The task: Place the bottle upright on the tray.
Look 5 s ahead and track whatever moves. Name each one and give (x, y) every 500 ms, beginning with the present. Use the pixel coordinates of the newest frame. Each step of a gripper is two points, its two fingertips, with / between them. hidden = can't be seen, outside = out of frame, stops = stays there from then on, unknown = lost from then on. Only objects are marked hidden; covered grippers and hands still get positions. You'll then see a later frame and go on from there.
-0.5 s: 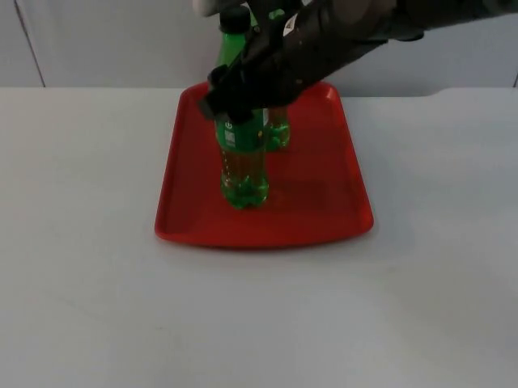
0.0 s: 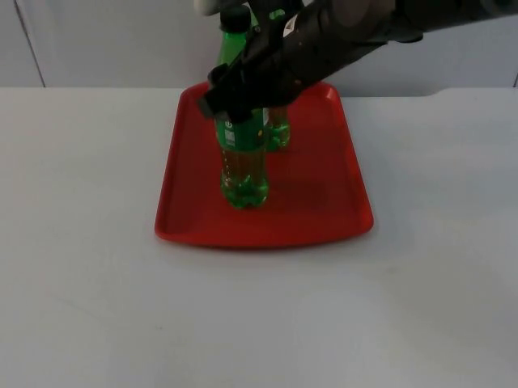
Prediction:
robot's right gripper: (215, 111)/(248, 94) (207, 135)/(261, 108) (213, 145)/(267, 117) (240, 116)/(297, 86) (281, 32)/(350, 7) outside outside outside stops

